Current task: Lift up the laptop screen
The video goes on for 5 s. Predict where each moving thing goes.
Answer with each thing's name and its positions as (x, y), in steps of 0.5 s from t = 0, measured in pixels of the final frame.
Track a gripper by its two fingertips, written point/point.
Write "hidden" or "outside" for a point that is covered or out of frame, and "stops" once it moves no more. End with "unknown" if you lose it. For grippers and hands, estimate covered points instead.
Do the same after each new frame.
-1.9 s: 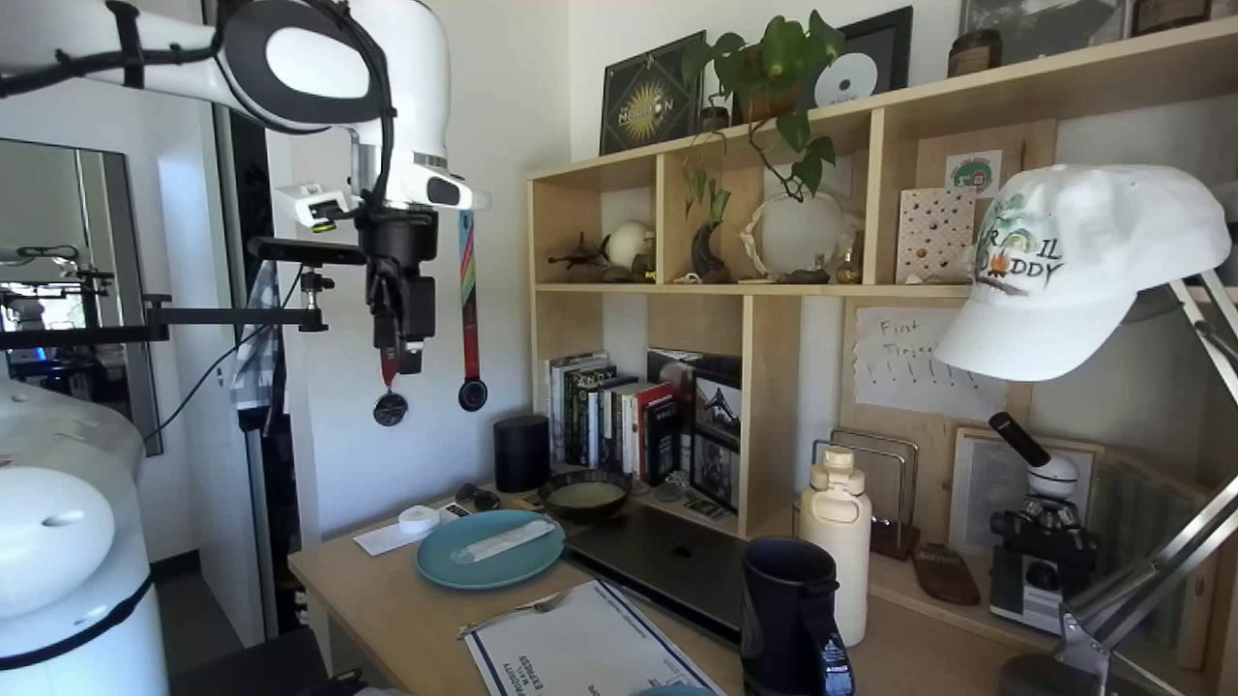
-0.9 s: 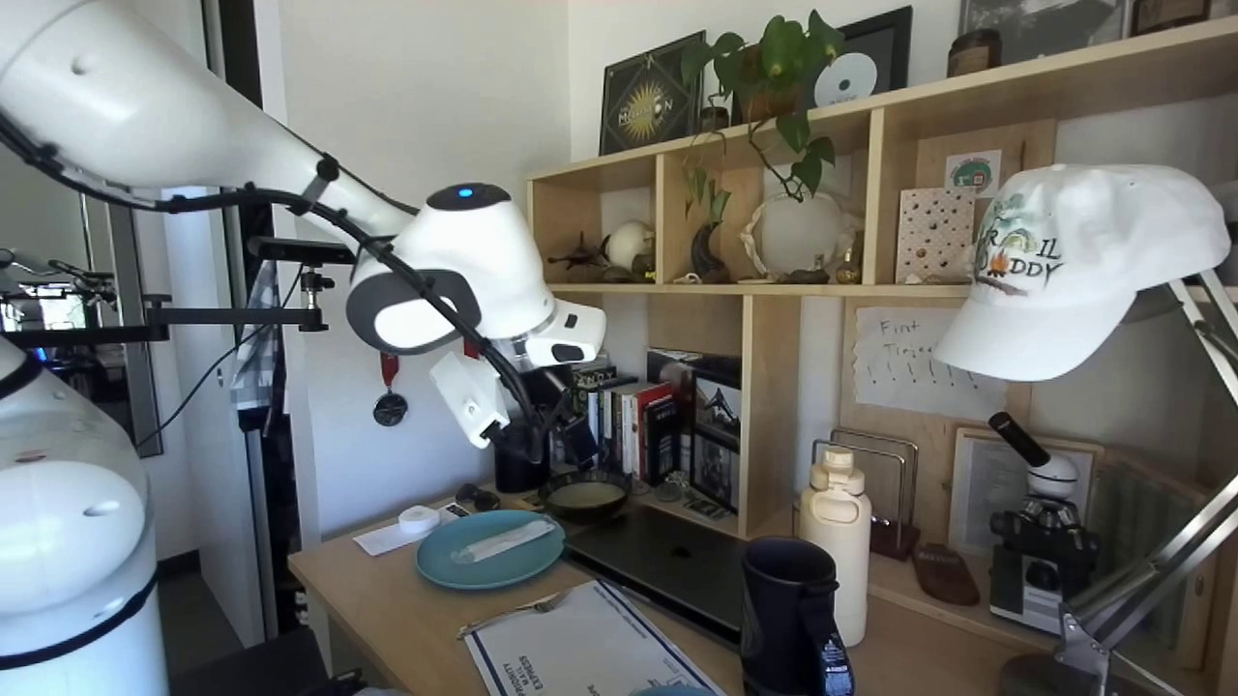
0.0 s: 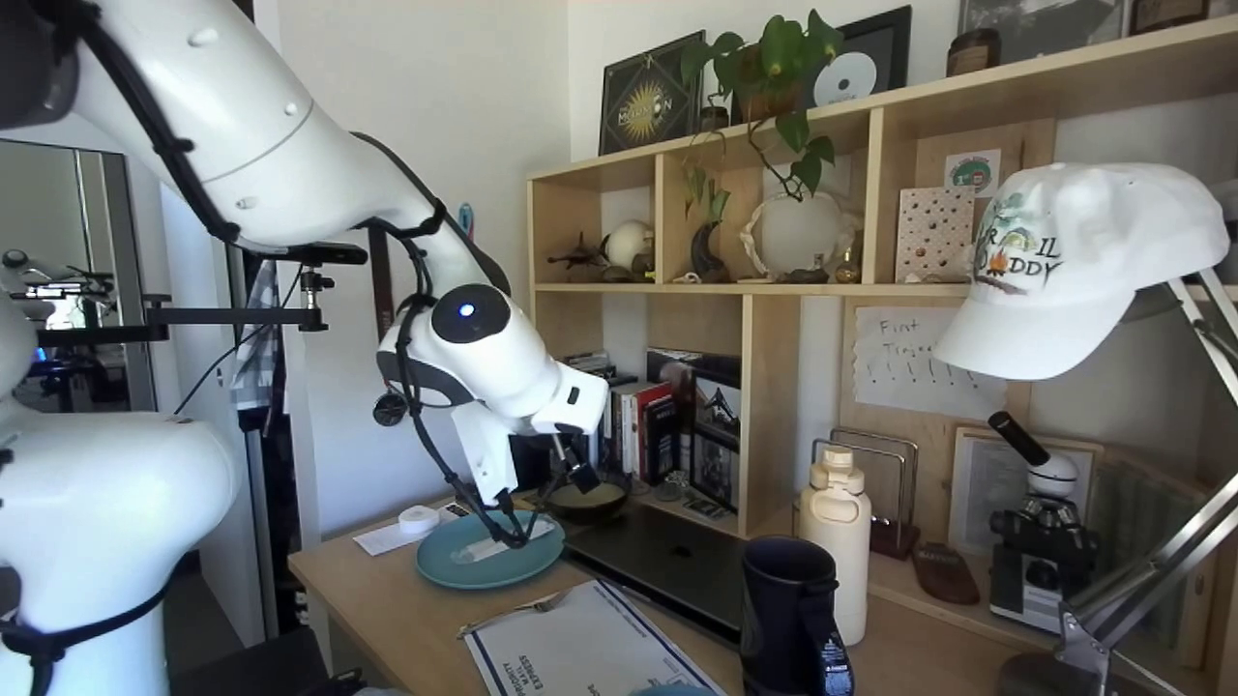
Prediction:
gripper: (591, 484)/(566, 439) (589, 502)/(564, 457) (605, 524)/(580, 475) (647, 569)/(618, 516) (650, 562)/(624, 512) (638, 565)/(621, 511) (625, 588)/(616, 530) (647, 594)/(637, 535) (668, 593)/(655, 535) (653, 587)/(641, 530) (626, 584)/(618, 528)

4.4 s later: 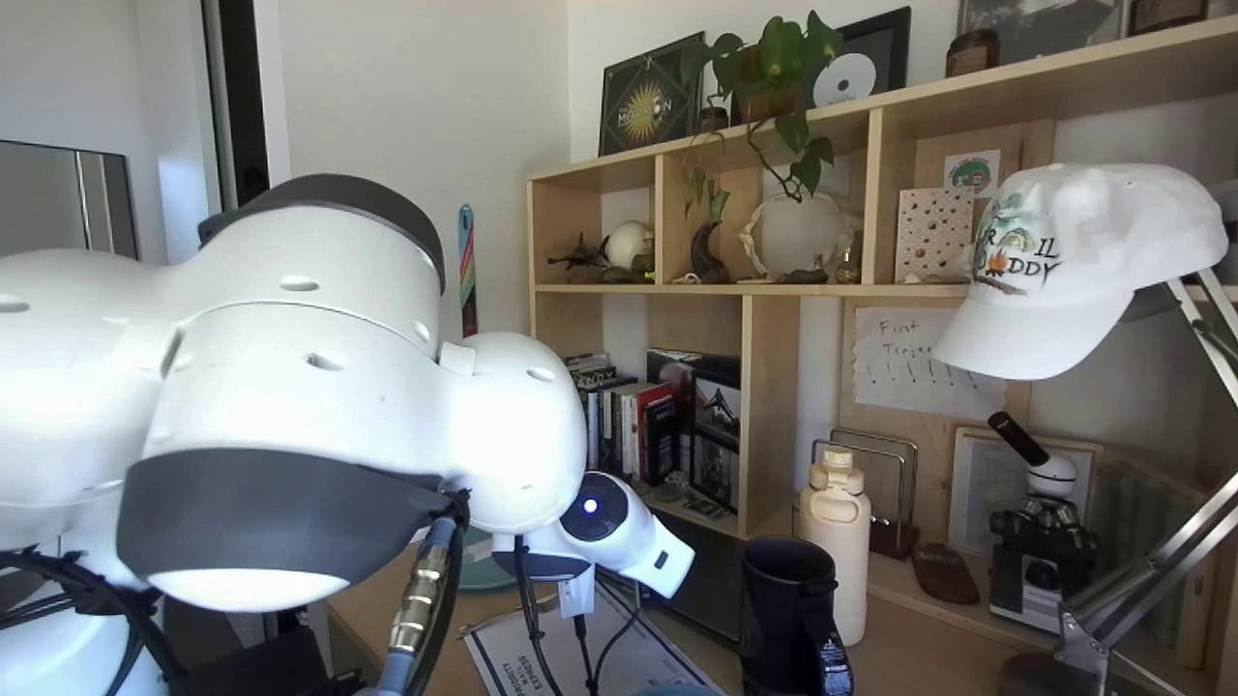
gripper: (655, 588)/(643, 532) (635, 582)/(625, 526) (611, 592)/(606, 535) (628, 589)/(621, 532) (651, 599)/(643, 540) stops

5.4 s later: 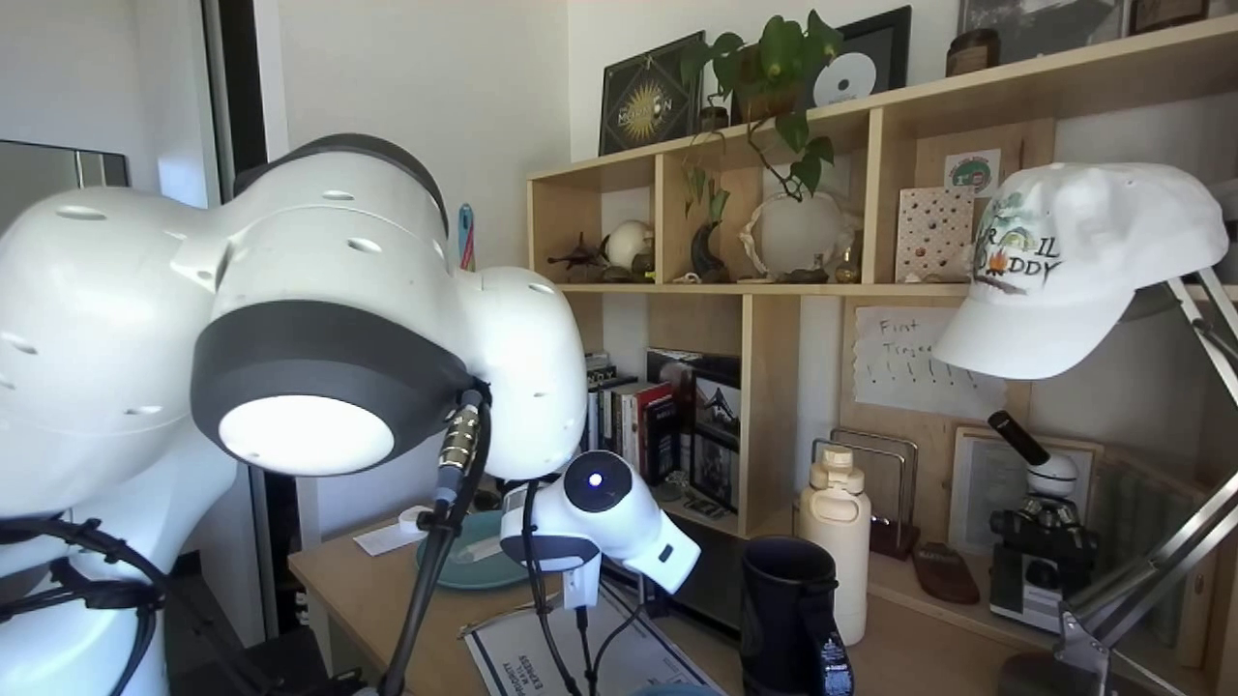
black laptop: (669, 563) (671, 563) (672, 561) (676, 559) (681, 556) (686, 552) (690, 548) (691, 546) (691, 543) stops
gripper: (663, 599)/(654, 542) (664, 592)/(654, 536) (670, 570)/(655, 516) (696, 527)/(673, 478) (707, 511)/(680, 466) (714, 493)/(680, 454) (719, 479)/(683, 444) (721, 475)/(685, 440) (723, 470)/(687, 435) (716, 450)/(679, 419) (712, 399)/(672, 375)

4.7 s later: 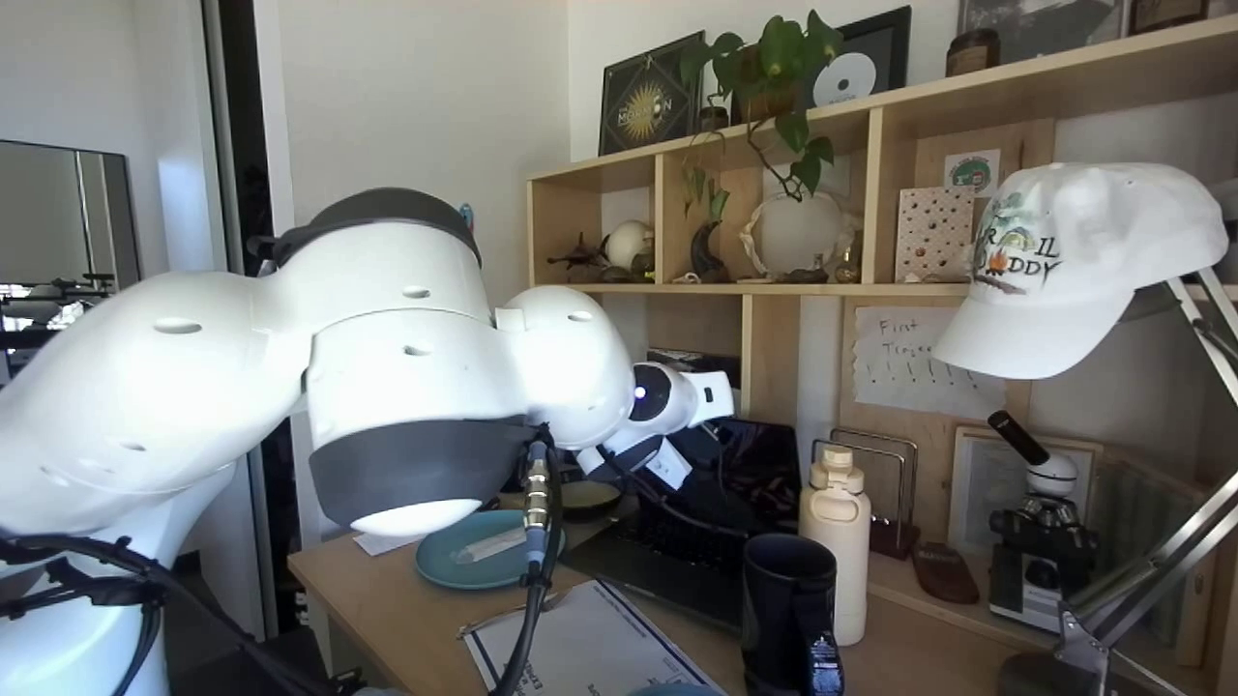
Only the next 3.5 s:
gripper: (713, 426)/(674, 400) (714, 384)/(674, 362) (710, 374)/(670, 353) (684, 374)/(646, 352) (638, 399)/(604, 376) (593, 414)/(563, 390) (573, 441)/(548, 415) (569, 467)/(548, 440)

